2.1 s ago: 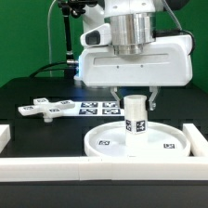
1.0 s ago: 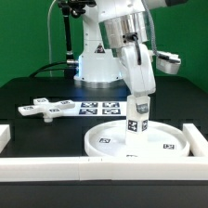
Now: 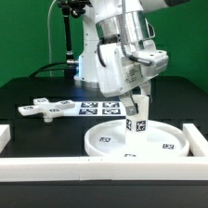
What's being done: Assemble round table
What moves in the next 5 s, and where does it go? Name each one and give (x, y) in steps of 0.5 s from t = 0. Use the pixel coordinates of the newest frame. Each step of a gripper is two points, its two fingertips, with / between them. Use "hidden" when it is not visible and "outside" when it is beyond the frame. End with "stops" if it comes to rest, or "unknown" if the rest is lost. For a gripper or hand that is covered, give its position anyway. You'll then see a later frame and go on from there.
gripper: (146, 105)/(136, 113) (145, 104)/(147, 113) (136, 106)/(156, 111) (132, 106)/(163, 107) (126, 110)/(161, 106) (127, 111)/(158, 104) (131, 113)/(153, 105) (142, 115)/(146, 106) (144, 115)/(137, 106) (143, 115)/(132, 108) (139, 114)/(133, 108)

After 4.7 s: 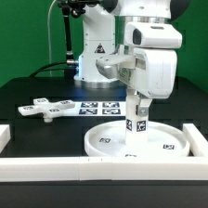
gripper: (141, 114)/(134, 109) (136, 115)/(135, 109) (134, 114)/(140, 109) (126, 114)/(141, 109) (126, 113)/(149, 110) (112, 99)/(142, 94) (98, 90)/(127, 86) (75, 96)/(100, 90) (53, 97)/(79, 91) (56, 97)/(75, 89) (54, 96)/(72, 89)

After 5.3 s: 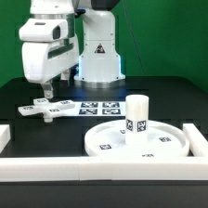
gripper: (51, 97)/(63, 88) (47, 97)/(58, 88) (42, 100)/(51, 91) (42, 101)/(52, 92) (43, 105)/(52, 95) (43, 107)/(52, 97) (42, 109)/(52, 98) (43, 110)/(52, 100) (43, 111)/(52, 101) (44, 107)/(49, 103) (47, 104)/(47, 104)

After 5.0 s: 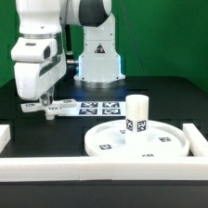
white cross-shaped table base: (49, 107) (49, 107) (49, 107) (49, 107) (49, 107) (49, 107) (48, 107) (48, 107) (47, 106) (63, 98) (85, 94)
gripper: (47, 104)/(47, 104) (45, 104)/(47, 102) (38, 106)/(51, 97) (33, 106)/(50, 97) (34, 107)/(53, 98) (37, 108)/(56, 100) (38, 110)/(57, 101) (38, 113)/(56, 104) (41, 112)/(54, 105) (48, 107)/(61, 100) (81, 99)/(96, 92)

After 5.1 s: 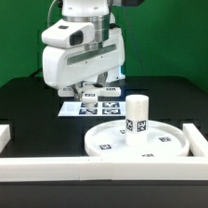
white cross-shaped table base: (89, 94) (105, 83) (115, 78) (128, 70) (134, 71) (136, 75) (136, 79) (136, 83) (136, 87) (135, 90) (135, 91)
gripper: (82, 99)/(97, 93) (91, 92)/(105, 86) (109, 83)/(123, 77) (119, 76)/(133, 68) (125, 76)/(138, 68) (129, 81)/(141, 73) (129, 86)/(141, 78) (129, 90)/(141, 81) (129, 93)/(141, 84) (129, 97)/(141, 89) (129, 98)/(141, 89)

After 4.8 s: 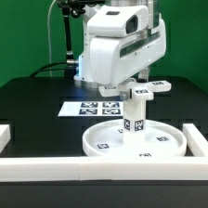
gripper: (129, 98)/(141, 89) (129, 98)/(141, 89) (126, 98)/(141, 89) (124, 97)/(147, 91) (127, 95)/(152, 93) (128, 94)/(150, 94) (132, 94)/(145, 96) (137, 93)/(139, 97) (136, 92)/(134, 97) (137, 86)/(138, 90) (139, 77)/(144, 80)

